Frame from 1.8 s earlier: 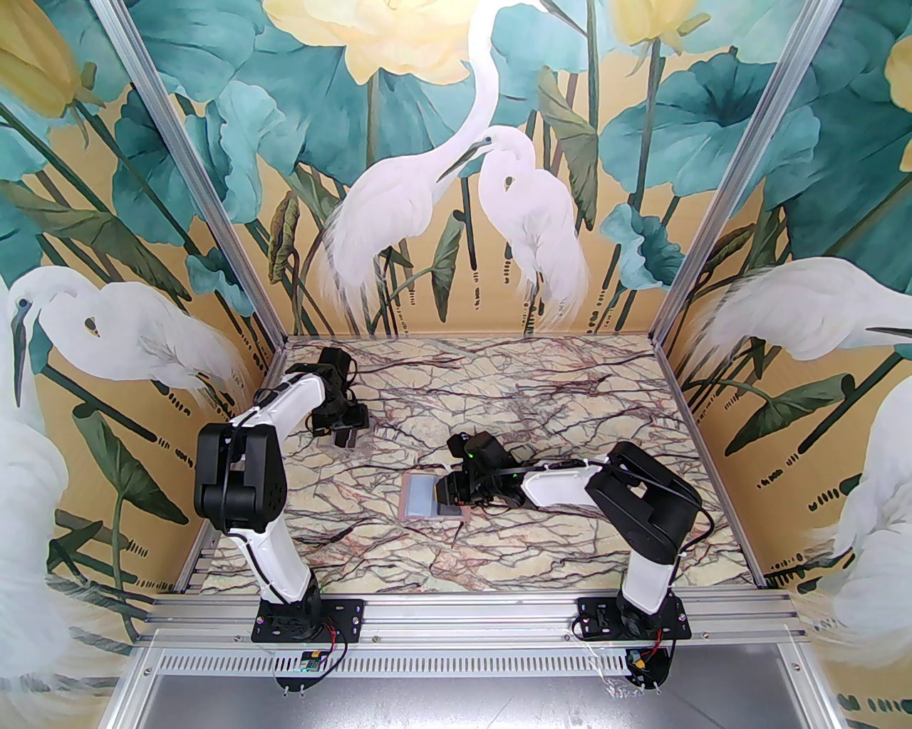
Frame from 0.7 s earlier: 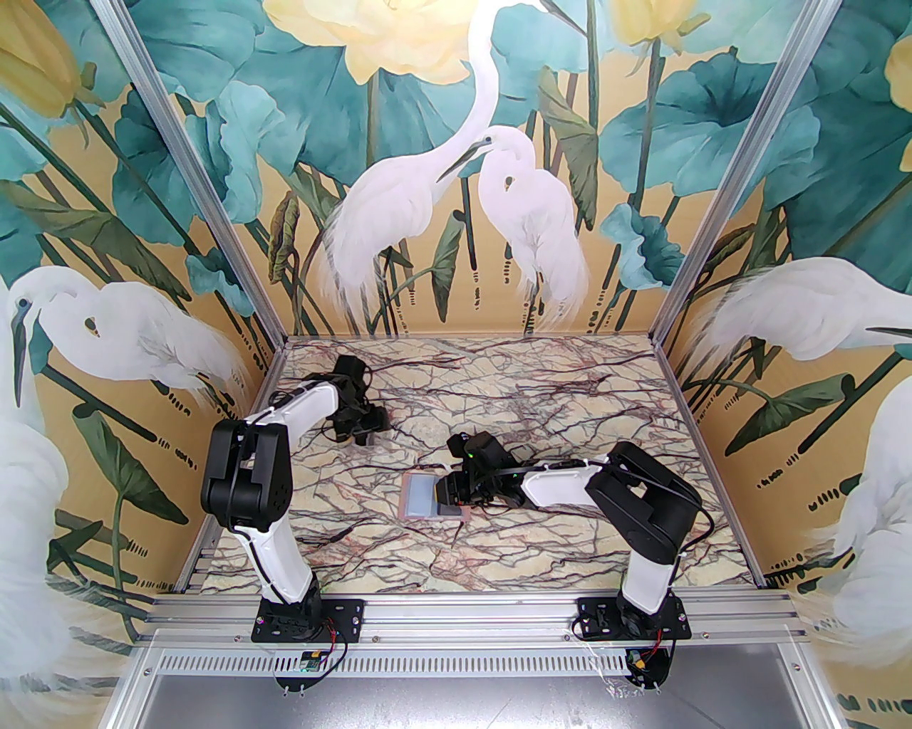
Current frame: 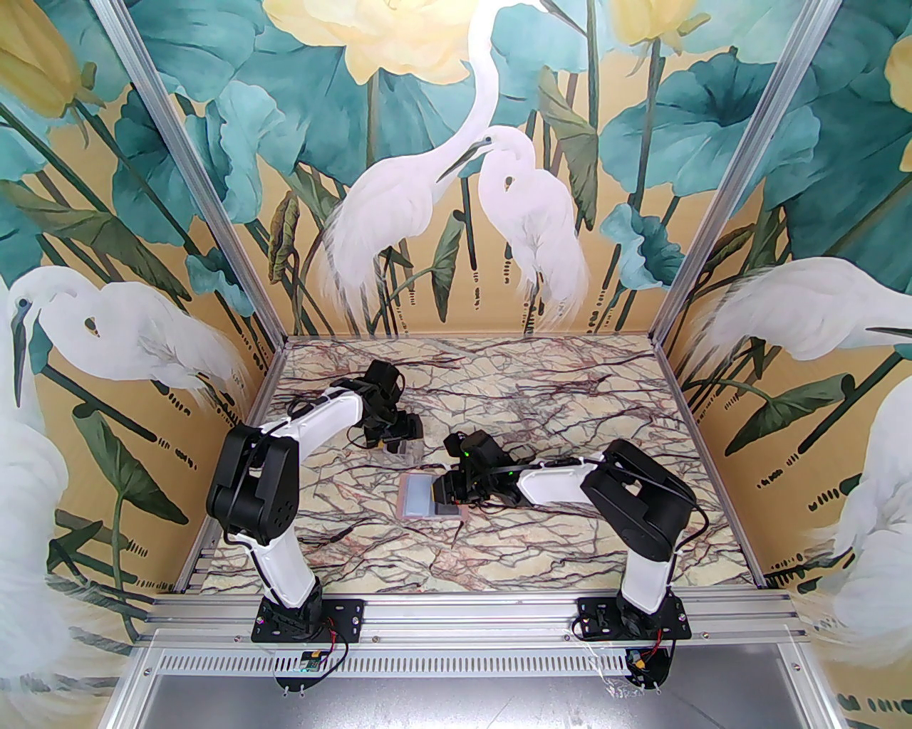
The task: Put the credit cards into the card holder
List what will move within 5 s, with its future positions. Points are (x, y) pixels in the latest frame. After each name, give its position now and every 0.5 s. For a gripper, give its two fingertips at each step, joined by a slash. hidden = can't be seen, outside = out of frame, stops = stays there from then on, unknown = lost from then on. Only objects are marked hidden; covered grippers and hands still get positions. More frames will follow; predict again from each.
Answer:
left gripper: (392, 443)/(413, 437) (389, 440)/(408, 434) (392, 436)/(410, 430) (394, 432)/(413, 427) (393, 436)/(405, 429) (390, 441)/(397, 433) stops
right gripper: (436, 500)/(435, 486) (435, 498)/(433, 484) (430, 483)/(429, 468) (426, 467)/(424, 452) (429, 481)/(427, 466) (433, 498)/(432, 483) stops

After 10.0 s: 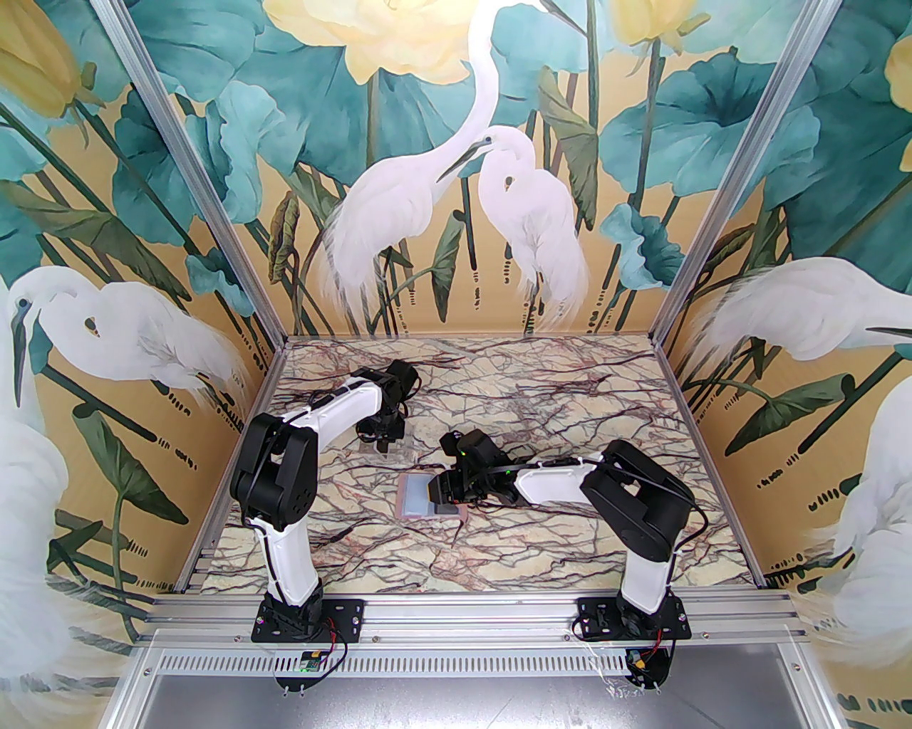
left gripper: (382, 446)/(392, 439) (381, 444)/(391, 436) (380, 444)/(392, 438) (380, 445)/(393, 440) (382, 446)/(393, 440) (381, 446)/(393, 439) (380, 446)/(392, 439) (379, 441)/(390, 434) (375, 441)/(380, 426) (368, 454)/(375, 440) (364, 463)/(372, 450)
right gripper: (432, 500)/(429, 484) (432, 500)/(429, 484) (432, 500)/(429, 484) (432, 500)/(429, 484) (432, 500)/(429, 484) (431, 500)/(429, 484) (430, 500)/(429, 484) (430, 500)/(429, 484) (426, 480)/(420, 464) (412, 451)/(405, 436) (402, 427)/(394, 414)

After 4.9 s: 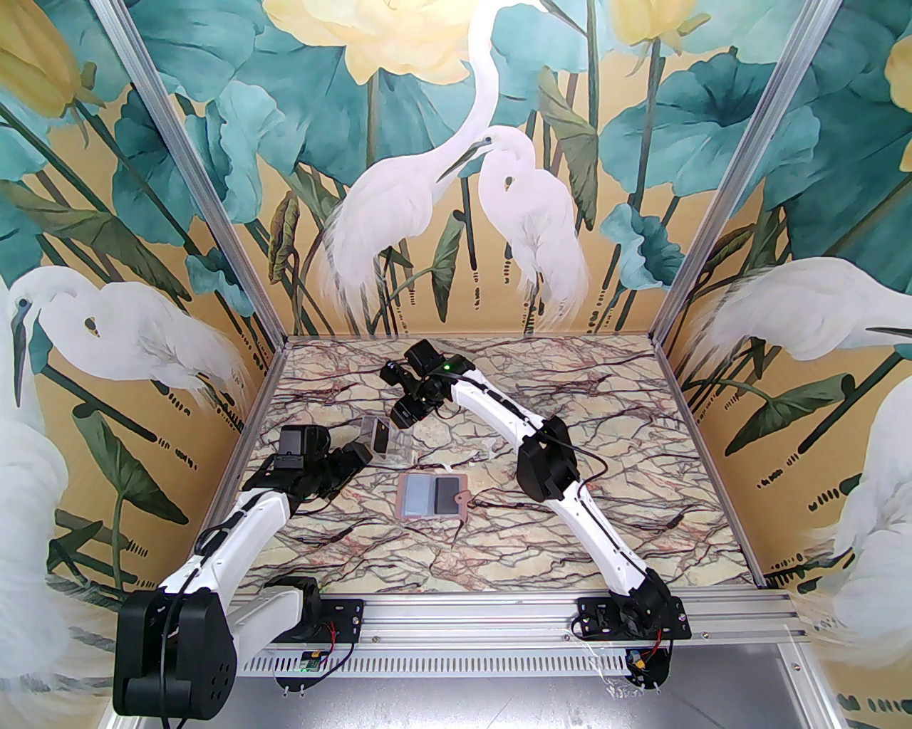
clear plastic card stand: (386, 443) (397, 436) (409, 430) (437, 434) (477, 444) (516, 455) stops
gold credit card: hidden hidden (375, 446) (378, 446) (385, 446) (391, 446) (400, 452) (404, 460) (403, 464) (403, 464) (425, 469)
red credit card: (380, 436) (392, 430) (403, 424) (432, 428) (472, 439) (512, 451) (522, 448) stops
left gripper: (363, 464)/(370, 451) (368, 456)/(378, 442) (373, 449)/(385, 434) (378, 447)/(391, 431) (383, 448)/(397, 432) (388, 450)/(402, 433) (402, 458)/(412, 444) (407, 468)/(411, 454) (406, 473)/(409, 458) (406, 473)/(409, 458) (425, 478)/(428, 465)
right gripper: (400, 427)/(392, 414) (409, 424)/(401, 411) (418, 421)/(410, 408) (445, 428)/(436, 416) (483, 442)/(473, 432) (521, 456)/(511, 447) (528, 443)/(518, 433) (533, 437)/(522, 425) (544, 442)/(532, 432) (549, 434)/(539, 423) (547, 445)/(538, 432)

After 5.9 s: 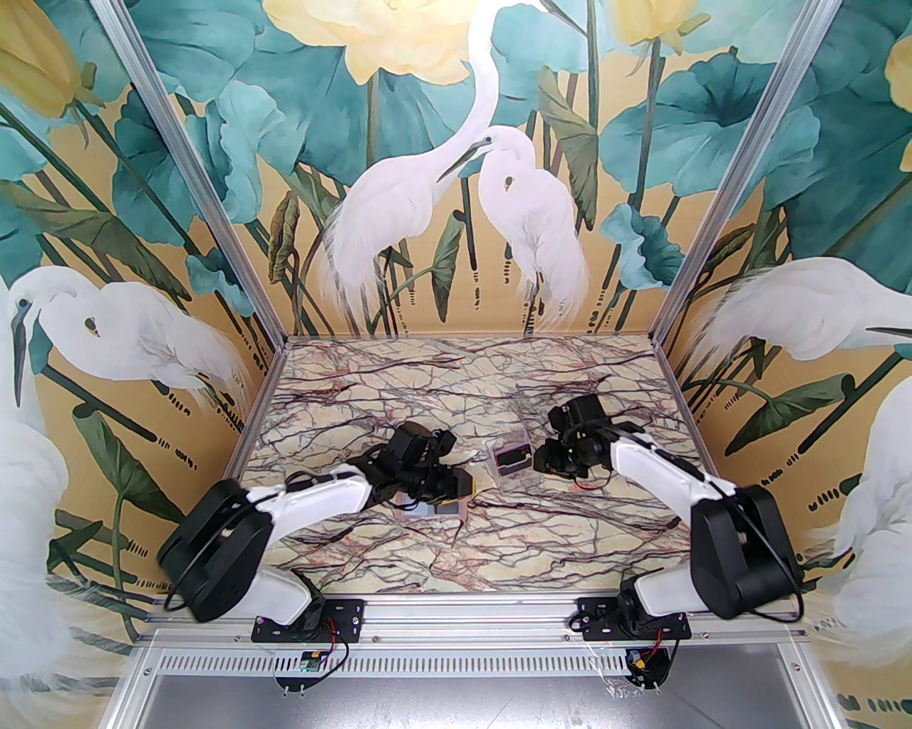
clear plastic card stand: (513, 461) (516, 463) (519, 460) (519, 460) (519, 460) (518, 457) (515, 444) (516, 433) (520, 427) (523, 423) (525, 420)
gold credit card: (475, 481) (482, 461) (494, 441) (481, 416) (431, 443) (412, 473) hidden hidden hidden hidden hidden
red credit card: (513, 457) (514, 457) (520, 453) (520, 453) (520, 454) (520, 452) (516, 438) (518, 426) (521, 420) stops
left gripper: (469, 491)/(472, 478) (489, 463)/(493, 450) (504, 444)/(509, 431) (487, 421)/(491, 408) (435, 450)/(437, 436) (417, 481)/(420, 467) (415, 486)/(418, 472) stops
right gripper: (539, 471)/(534, 457) (539, 457)/(534, 441) (539, 436)/(533, 420) (538, 445)/(530, 431) (529, 453)/(513, 447) (528, 453)/(511, 449) (525, 441)/(508, 437) (528, 431)/(512, 424) (534, 425)/(520, 416) (536, 422)/(522, 411) (535, 417)/(521, 406)

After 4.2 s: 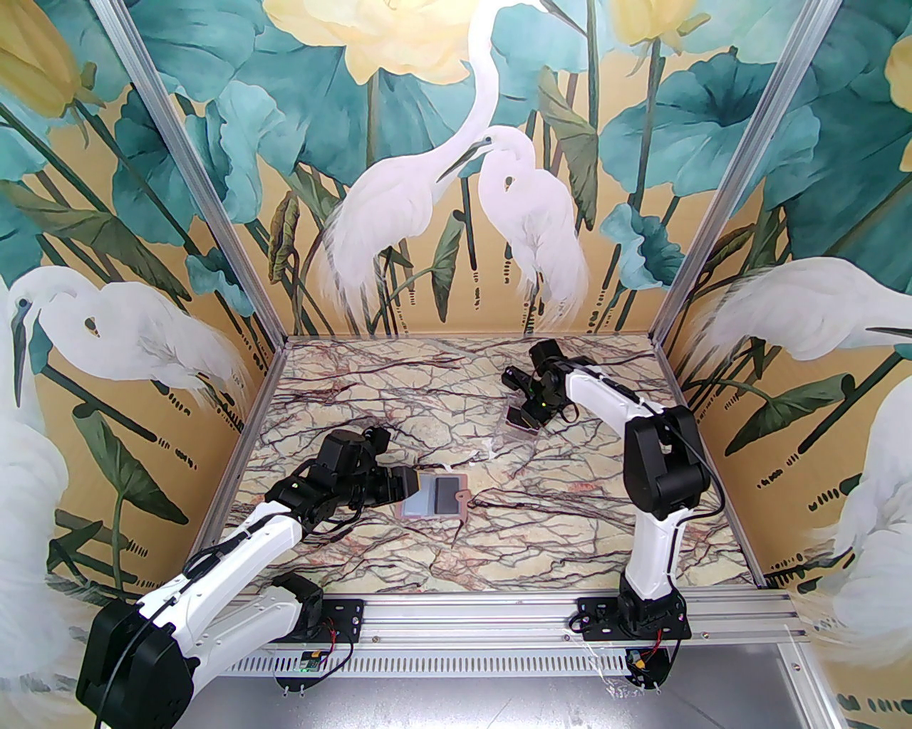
right gripper: (537, 424)/(523, 414) (536, 420)/(522, 409) (534, 416)/(521, 404) (533, 412)/(520, 399) (535, 415)/(521, 403) (537, 419)/(523, 406) (539, 419)/(524, 406) (543, 417)/(529, 403) (544, 416)/(532, 402) (544, 410)/(532, 396) (544, 404)/(533, 391)

